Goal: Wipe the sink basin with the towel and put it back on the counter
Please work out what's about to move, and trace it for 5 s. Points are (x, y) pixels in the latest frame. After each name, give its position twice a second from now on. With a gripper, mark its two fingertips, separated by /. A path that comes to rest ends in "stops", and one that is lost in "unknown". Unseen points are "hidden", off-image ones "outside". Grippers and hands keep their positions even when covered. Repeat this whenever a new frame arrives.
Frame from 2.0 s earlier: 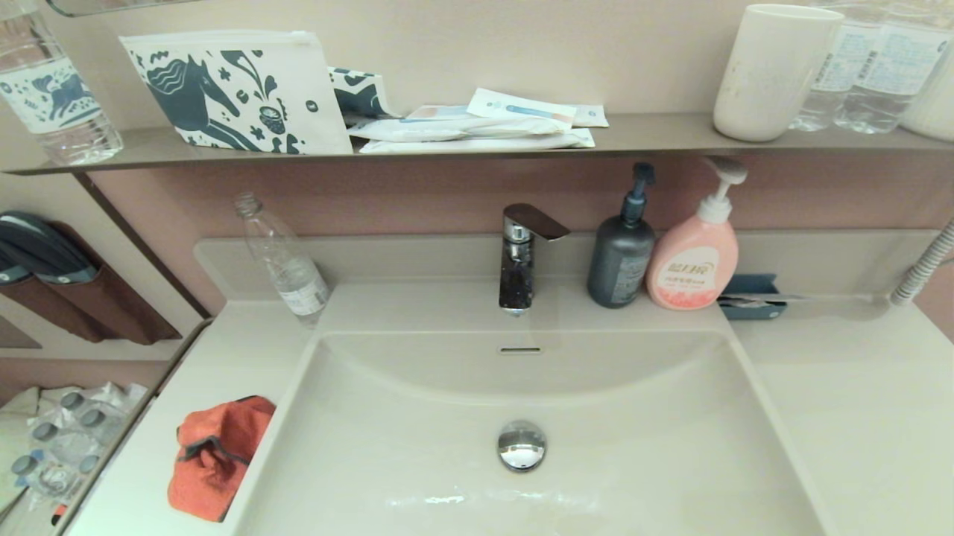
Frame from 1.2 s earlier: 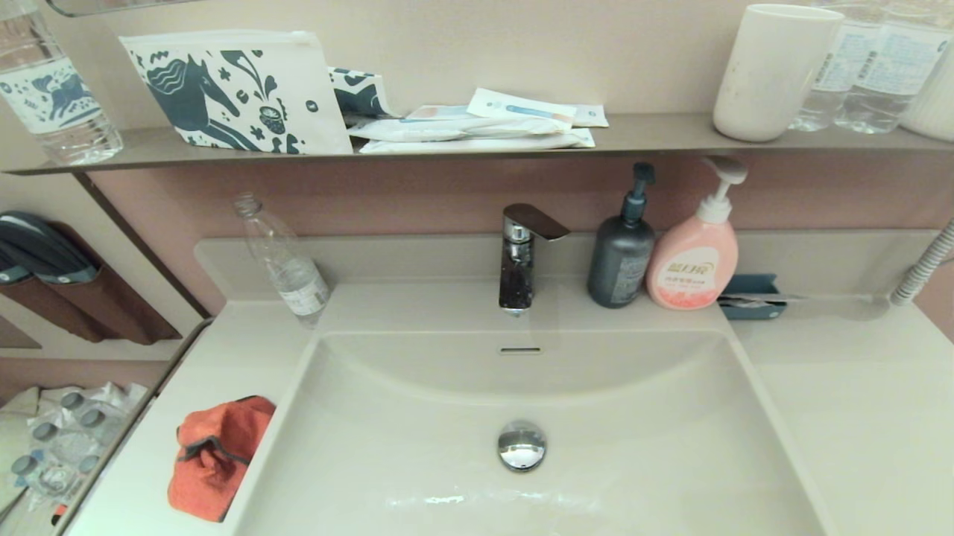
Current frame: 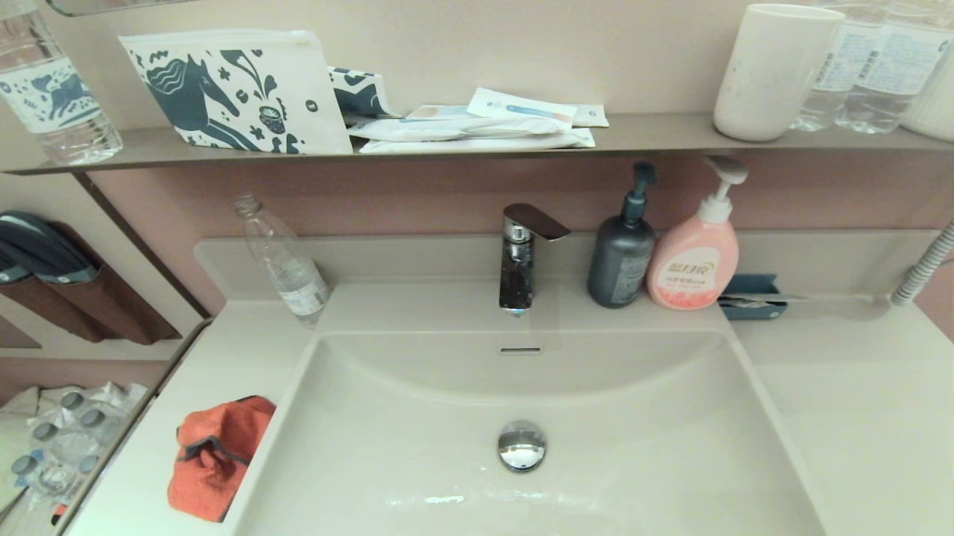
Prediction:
robot's right gripper: outside (765, 344)/(766, 344) (650, 311)/(651, 311) (589, 276)/(590, 275) (559, 251)/(560, 251) (546, 238)/(548, 237) (548, 222)/(550, 222) (569, 200)/(570, 200) (592, 187)/(593, 187) (587, 176)/(588, 176) (550, 182)/(552, 182)

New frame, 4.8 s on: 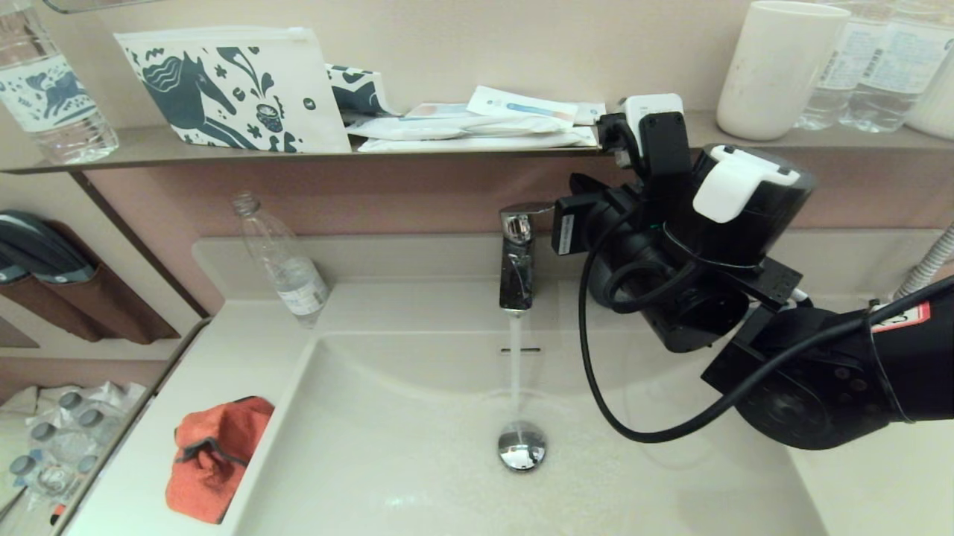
robot's right gripper: (569, 177)/(571, 177) (524, 196)/(525, 195) (529, 229)/(530, 228) (517, 214)/(518, 214) (533, 183)/(535, 183) (537, 204)/(538, 204) (545, 228)/(547, 228) (575, 251)/(576, 250) (665, 274)/(666, 273) (845, 295)/(846, 294) outside

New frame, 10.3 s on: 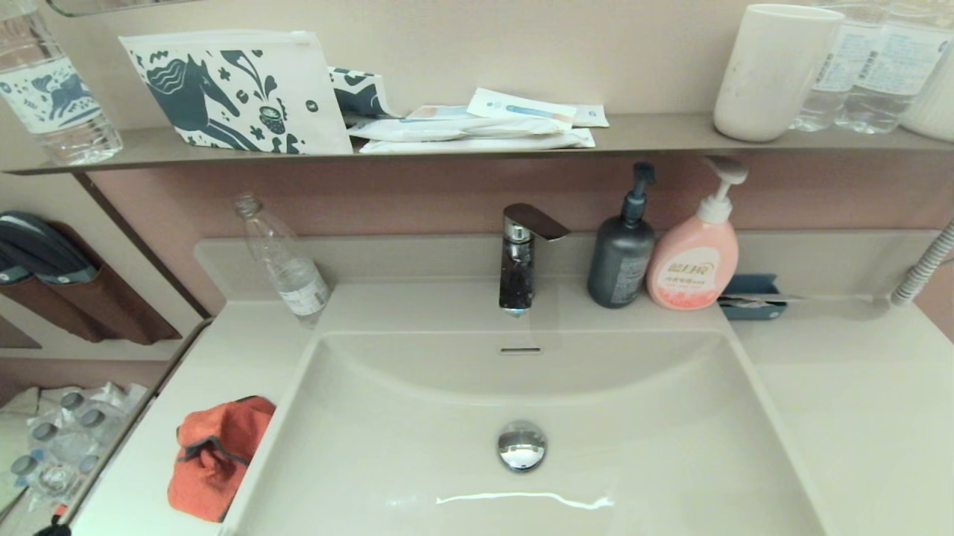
robot's left gripper: (57, 532)/(59, 532) (106, 432)/(108, 432) (119, 422)/(124, 422) (90, 428)/(160, 424) (85, 437)/(180, 432) (95, 425)/(190, 420) (110, 425)/(203, 420) (121, 433)/(211, 431) (132, 430)/(215, 429) (143, 428)/(223, 428) (146, 415)/(223, 417)

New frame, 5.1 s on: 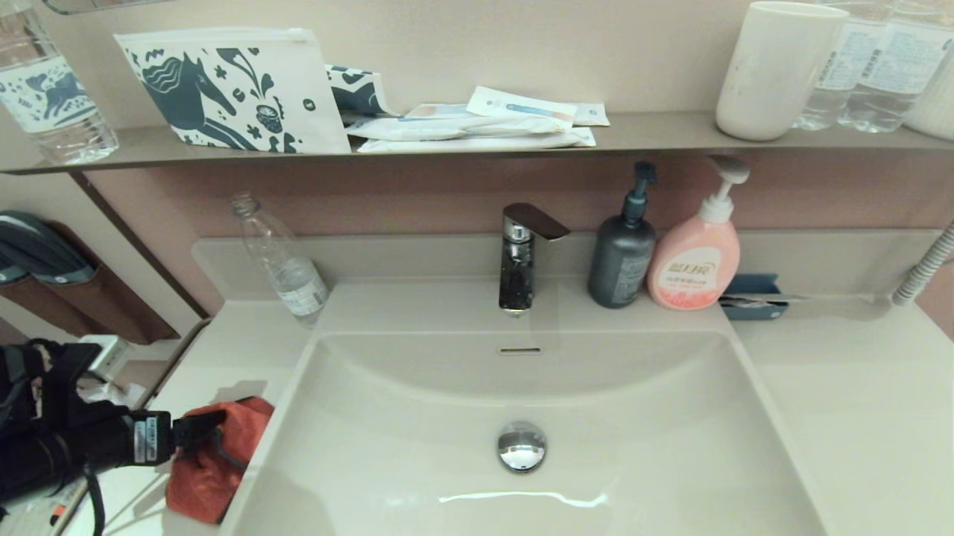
orange towel: (216, 454) (215, 454) (214, 454) (209, 450) (200, 441) (191, 434) (179, 431) (173, 437) (175, 450) stops
robot's left gripper: (143, 416)/(221, 416) (143, 426)/(218, 425) (155, 418)/(219, 419) (181, 421)/(188, 421) (167, 403)/(169, 403) (144, 385)/(146, 385) (127, 392)/(130, 392) (130, 391)/(132, 391) (116, 419)/(119, 418) (107, 425)/(109, 425) (117, 418)/(119, 418)

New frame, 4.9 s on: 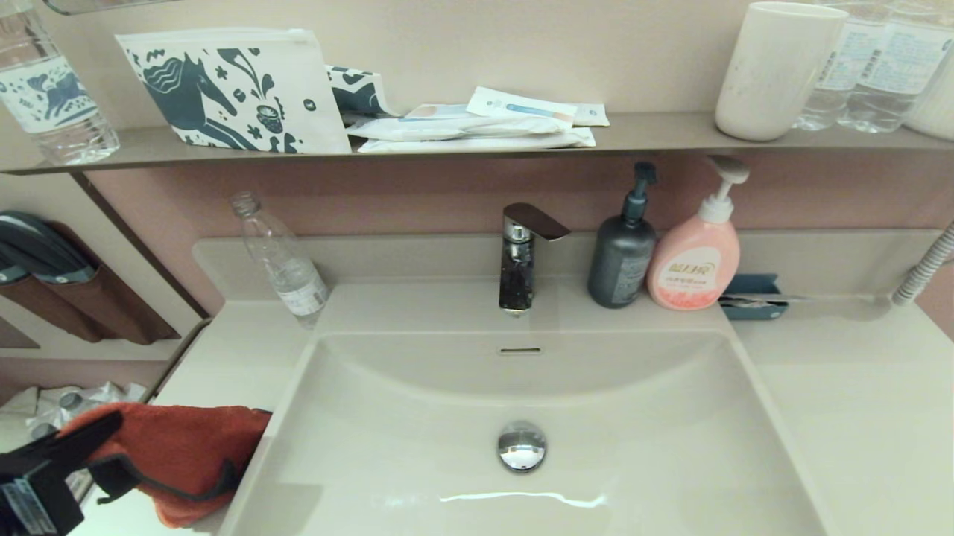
orange towel: (170, 457) (187, 453) (203, 448) (238, 446) (330, 440) (416, 434) (416, 449) (416, 464) (422, 472) (435, 459) (438, 442)
robot's left gripper: (109, 418)/(111, 418) (131, 425)/(133, 425) (173, 410)/(175, 410) (227, 392)/(229, 393) (330, 385)/(333, 385) (383, 402)/(385, 402) (376, 460)/(379, 460) (362, 501)/(364, 501) (379, 499)/(381, 499) (395, 477)/(397, 477) (392, 440)/(394, 440)

